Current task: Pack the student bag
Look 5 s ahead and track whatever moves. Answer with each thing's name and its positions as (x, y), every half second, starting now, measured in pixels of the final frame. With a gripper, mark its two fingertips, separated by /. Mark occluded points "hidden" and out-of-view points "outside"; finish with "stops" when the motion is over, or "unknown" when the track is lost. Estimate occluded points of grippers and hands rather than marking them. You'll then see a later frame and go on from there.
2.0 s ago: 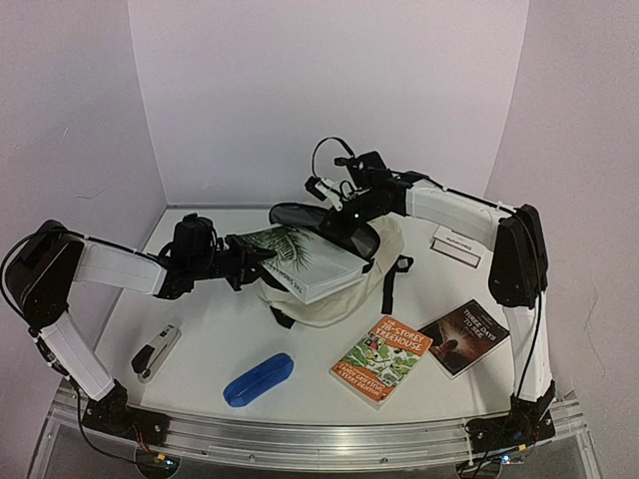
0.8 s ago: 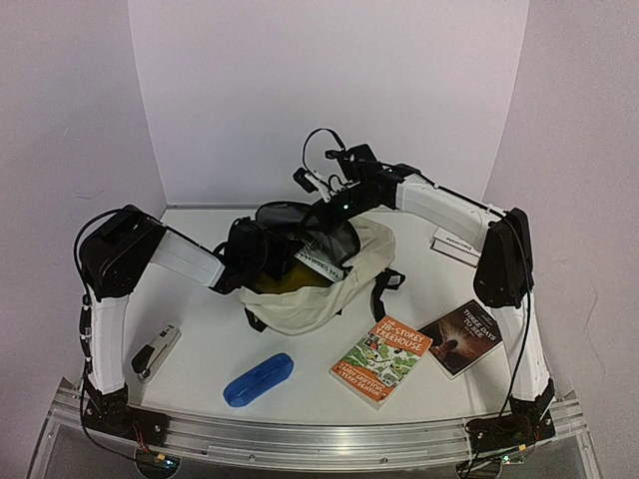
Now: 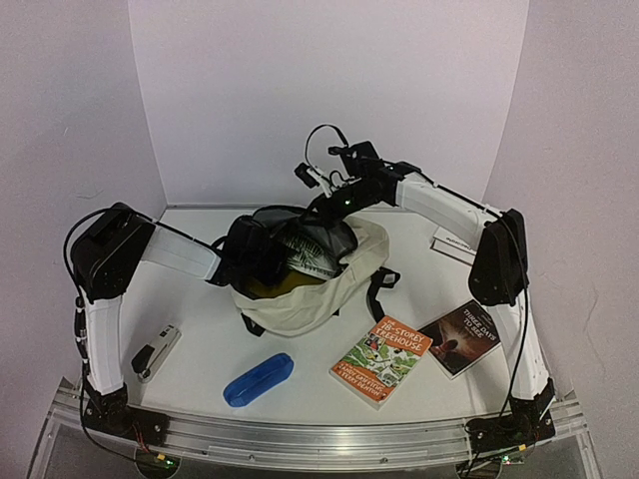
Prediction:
cream backpack: (312, 269) (315, 266) (318, 257) stops
white palm-leaf book: (309, 250) (313, 248) (315, 243) (320, 241) (321, 241) (321, 241) (321, 241) (321, 241) hidden hidden hidden
orange Treehouse book: (381, 360) (381, 360) (381, 360) (381, 360) (381, 360) (381, 361) (379, 359) (381, 346) (390, 323) (374, 306) (337, 262)
robot's left gripper: (289, 267)/(295, 250) (302, 254)/(305, 245) (287, 252)/(304, 225) (283, 278)/(316, 262) (296, 297)/(333, 290) (290, 296)/(328, 290) (285, 298)/(324, 293) (317, 310)/(352, 312) (353, 315)/(376, 320) (371, 315)/(375, 316) (310, 250)/(316, 247)
robot's right gripper: (295, 225)/(295, 225) (298, 229)/(298, 229) (309, 226)/(309, 226) (335, 230)/(346, 221) (402, 306)/(409, 297) (402, 336)/(411, 330) (396, 334)/(396, 334) (397, 292)/(397, 291) (397, 280)/(397, 279) (392, 272)/(392, 270) (369, 207)/(380, 196)

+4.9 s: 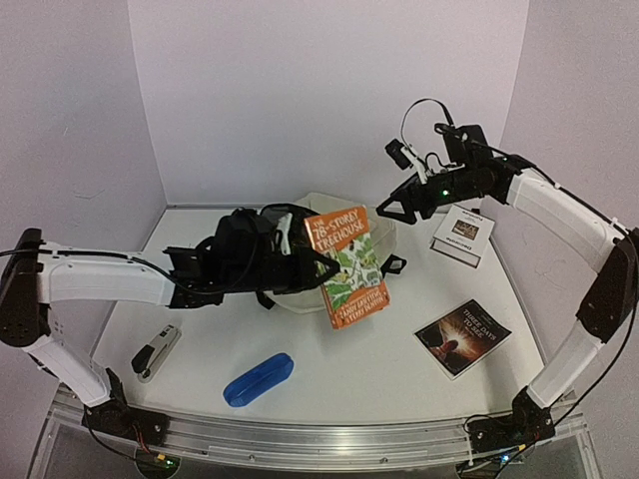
cream backpack: (321, 253) (321, 253) (321, 253) (321, 253) (321, 253) (321, 253) (321, 253) (319, 253) (311, 253) (307, 261) (307, 263)
orange Treehouse book: (347, 266) (267, 233) (289, 255) (294, 254) (292, 259) (291, 261) (289, 261) (289, 261) (288, 257) (286, 266) (286, 269)
robot's left gripper: (332, 270)/(338, 269) (260, 240)/(263, 233) (278, 262)/(281, 255) (279, 271)/(290, 244) (263, 248)/(288, 215) (229, 281)/(250, 260) (222, 261)/(237, 244) (238, 267)/(246, 259) (236, 238)/(236, 238) (220, 262)/(223, 258) (209, 236)/(238, 210)
robot's right gripper: (375, 215)/(383, 202) (359, 210)/(372, 201) (357, 211)/(370, 202) (357, 214)/(369, 205) (356, 215)/(368, 206) (340, 245)/(345, 231) (297, 308)/(300, 290) (293, 305)/(296, 297) (287, 280)/(287, 280) (284, 283)/(288, 271) (407, 188)/(428, 186)

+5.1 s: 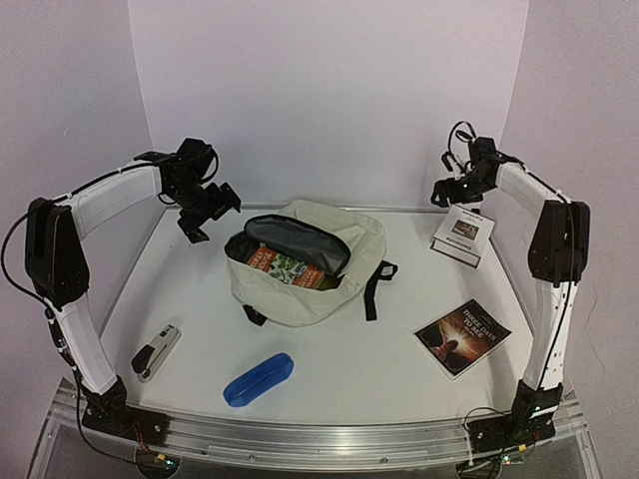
Decorate Furniture book: (462, 236) (462, 236) (464, 234) (460, 224) (438, 211) (409, 198) (381, 187) (380, 198) (387, 203) (376, 186) (358, 156)
robot's left gripper: (208, 237)/(238, 210) (207, 242)/(236, 215) (205, 238)/(234, 211) (205, 238)/(234, 210) (214, 223)/(244, 198) (245, 203)/(274, 185) (305, 182)/(333, 176) (341, 185)/(360, 213) (363, 195)/(371, 213) (354, 182)/(357, 185) (329, 157)/(332, 156)
robot's right gripper: (423, 200)/(445, 197) (411, 239)/(434, 228) (423, 248)/(442, 237) (432, 225)/(432, 225) (433, 180)/(433, 180) (422, 145)/(422, 145) (394, 141)/(394, 141) (380, 146)/(380, 146) (381, 153)/(381, 153) (399, 103)/(397, 96) (413, 140)/(406, 151)

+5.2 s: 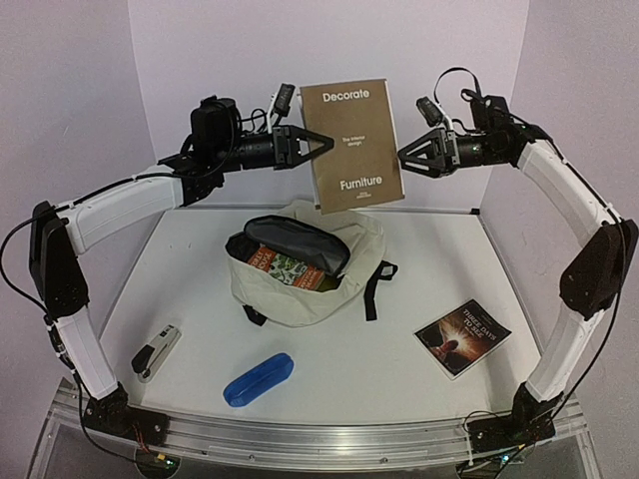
Decorate Furniture book: (351, 146) (342, 125) (332, 108) (323, 95) (319, 92) (324, 96) (343, 107) (355, 131) (353, 167) (349, 170) (346, 173)
robot's left gripper: (331, 142)/(333, 141) (319, 117)/(320, 114) (314, 103)/(314, 99) (305, 103)/(304, 99) (301, 96)/(299, 91) (308, 104)/(306, 99) (303, 132)/(301, 108) (253, 170)/(272, 131) (288, 177)/(304, 137) (314, 174)/(326, 142) (319, 176)/(328, 149)
robot's right gripper: (407, 151)/(398, 163) (398, 152)/(388, 160) (396, 131)/(390, 146) (406, 103)/(392, 123) (381, 109)/(373, 132) (350, 122)/(346, 139) (350, 131)/(351, 135) (368, 153)/(377, 147) (356, 197)/(363, 186) (352, 189)/(358, 178) (345, 196)/(349, 185)

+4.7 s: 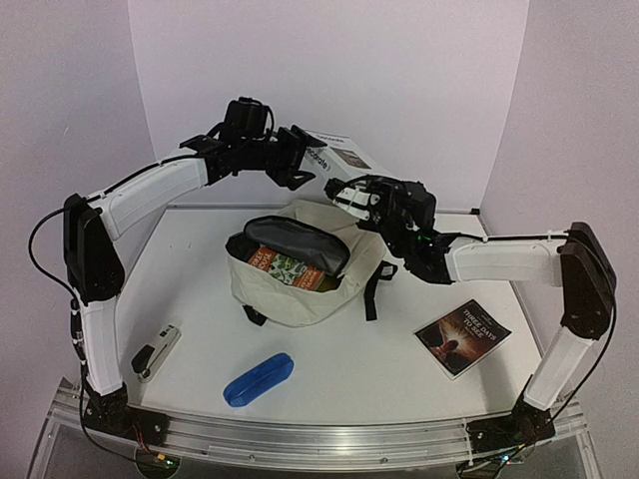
Decorate Furniture book: (347, 172) (344, 174) (306, 193) (240, 184) (243, 201) (258, 222) (273, 242) (288, 248) (297, 251) (299, 250) (301, 247)
robot's left gripper: (316, 173)/(327, 144) (321, 178)/(329, 156) (297, 199)/(303, 183) (221, 186)/(227, 169) (190, 222)/(196, 204) (193, 242)/(198, 224) (246, 250)/(251, 234) (278, 252)/(280, 237) (281, 265)/(283, 249) (267, 251)/(268, 236) (288, 245)/(292, 231)
robot's right gripper: (349, 193)/(354, 181) (343, 195)/(347, 184) (337, 232)/(348, 190) (299, 231)/(307, 194) (283, 274)/(290, 250) (292, 254)/(292, 254) (298, 213)/(298, 213) (304, 218)/(304, 218) (302, 219)/(302, 219) (304, 224)/(304, 224) (295, 218)/(295, 218)

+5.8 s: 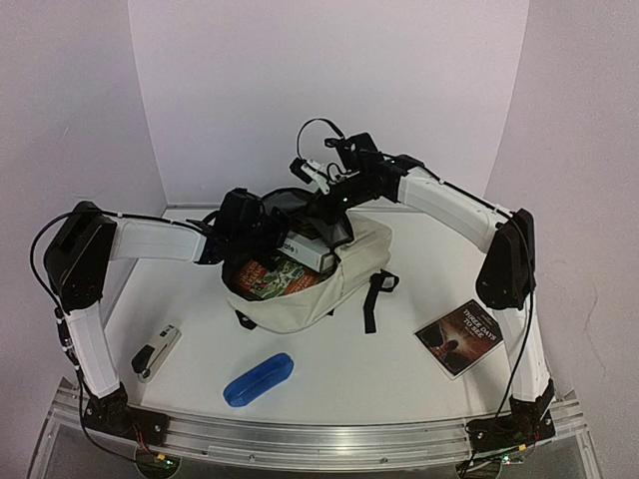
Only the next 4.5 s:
Decorate Furniture book: (306, 243) (303, 251) (309, 246) (319, 238) (319, 238) hidden hidden hidden hidden hidden
dark Three Days to See book: (462, 338) (462, 338) (462, 338) (462, 338) (462, 338) (462, 338) (462, 338) (458, 340) (451, 340) (446, 340)
robot's left gripper: (287, 254)/(300, 223) (290, 262)/(301, 241) (307, 258)/(315, 241) (300, 255)/(314, 229) (257, 252)/(285, 222) (321, 298)/(359, 292) (339, 303)/(378, 302) (336, 295)/(376, 293) (353, 287)/(392, 287) (371, 285)/(407, 290)
robot's right gripper: (296, 218)/(297, 218) (294, 216)/(295, 214) (294, 221)/(294, 221) (298, 219)/(300, 216) (360, 205)/(375, 193) (475, 302)/(489, 286) (486, 328)/(499, 318) (486, 328)/(488, 327) (479, 300)/(479, 300) (454, 280)/(455, 278)

